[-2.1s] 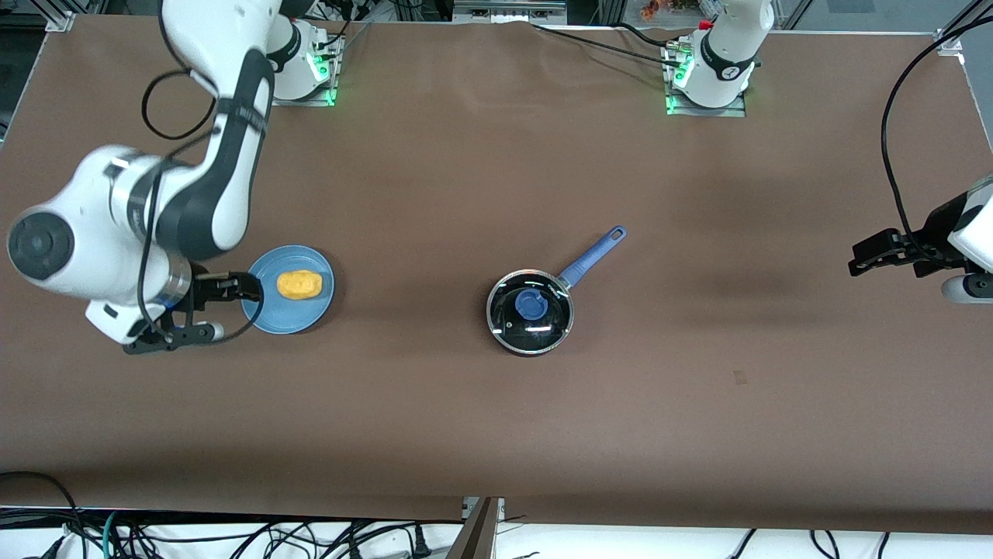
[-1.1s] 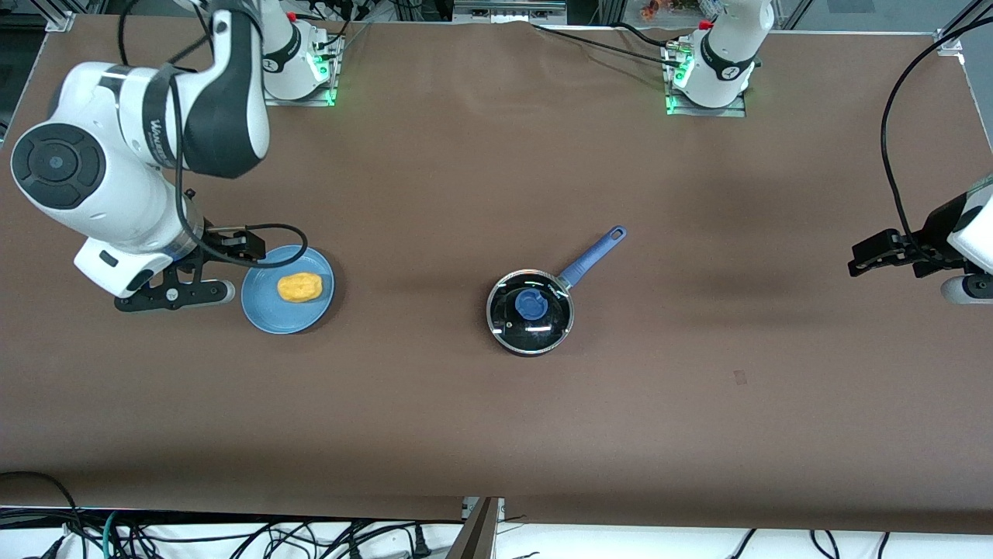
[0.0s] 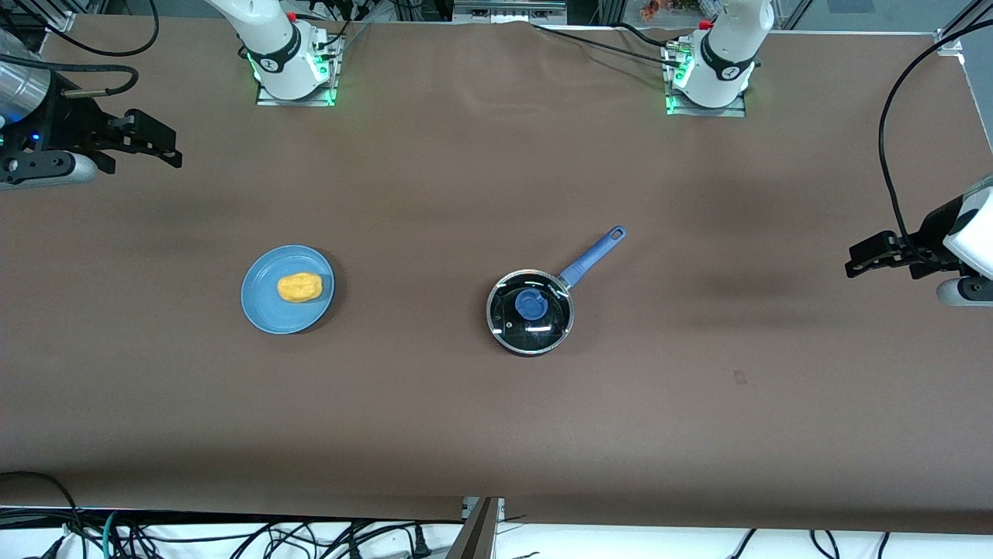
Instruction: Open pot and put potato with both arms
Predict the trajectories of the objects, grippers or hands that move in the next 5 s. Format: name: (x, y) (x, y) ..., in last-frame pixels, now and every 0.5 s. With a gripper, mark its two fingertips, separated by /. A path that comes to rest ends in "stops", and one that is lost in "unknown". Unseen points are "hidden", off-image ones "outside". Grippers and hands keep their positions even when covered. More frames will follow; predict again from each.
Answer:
robot's left gripper: (849, 271)/(909, 272) (812, 276)/(869, 273) (703, 276)/(754, 262) (593, 279)/(638, 259) (538, 289)/(576, 266) (524, 301)/(559, 273) (510, 310)/(543, 282) (510, 314)/(542, 286) (513, 314)/(541, 289) (517, 312)/(535, 295) (521, 313)/(535, 300)
robot's right gripper: (116, 168)/(177, 163) (125, 173)/(185, 167) (115, 173)/(178, 168) (119, 175)/(181, 169) (129, 186)/(189, 181) (178, 236)/(229, 233) (204, 264)/(251, 269) (254, 286)/(291, 297) (271, 278)/(303, 292) stops

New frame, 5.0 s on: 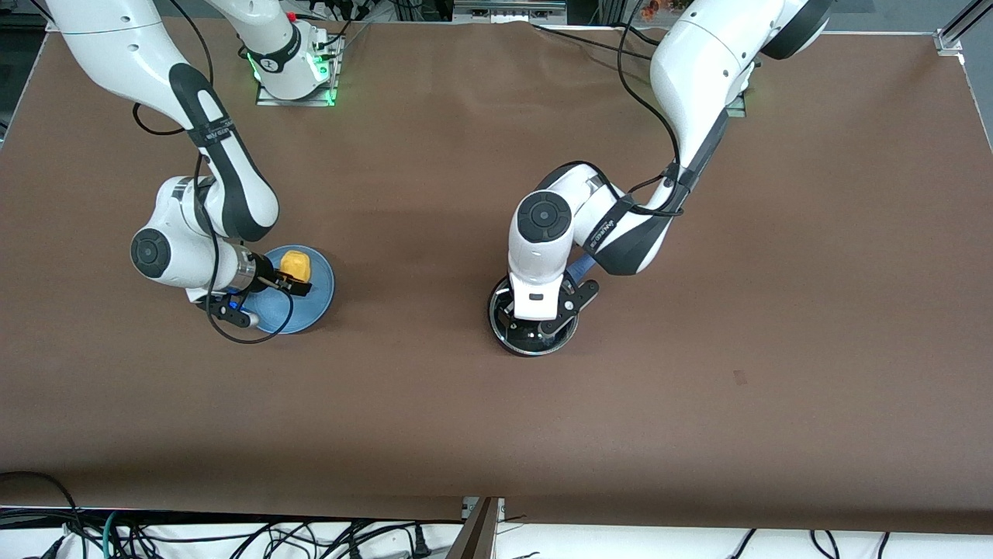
yellow potato: (295, 267) (299, 264) (304, 262) (378, 260) (463, 275) (514, 305) (542, 316) stops
glass lid with blue knob: (534, 314) (576, 336) (657, 342) (753, 341) (813, 342) (844, 346) (811, 338) (780, 327) (771, 314) stops
robot's left gripper: (521, 314)/(535, 301) (558, 337)/(573, 323) (646, 342)/(666, 330) (739, 339)/(761, 333) (808, 342)/(829, 338) (833, 341)/(854, 338) (801, 333)/(821, 331) (766, 319)/(784, 317) (760, 308)/(782, 306) (758, 313)/(798, 309) (772, 327)/(819, 322)
robot's right gripper: (277, 274)/(306, 287) (284, 274)/(304, 282) (274, 273)/(295, 281) (363, 261)/(381, 277) (469, 283)/(481, 304) (498, 295)/(509, 321) (480, 293)/(497, 332) (378, 284)/(410, 316) (245, 230)/(290, 247) (158, 194)/(210, 199) (128, 187)/(185, 186)

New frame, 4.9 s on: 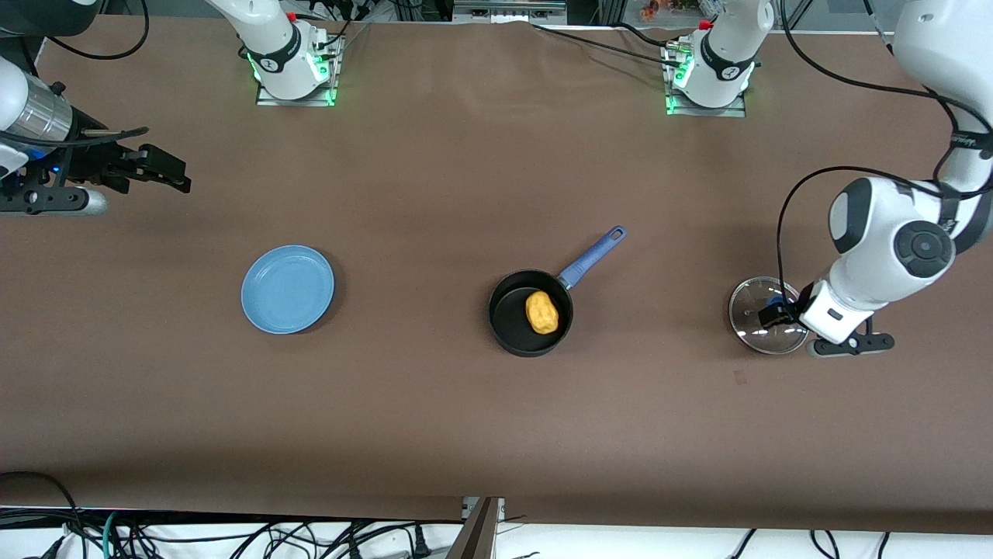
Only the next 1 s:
robot's left gripper: (766, 325)/(811, 321) (805, 316)/(859, 309) (849, 280)/(908, 270)

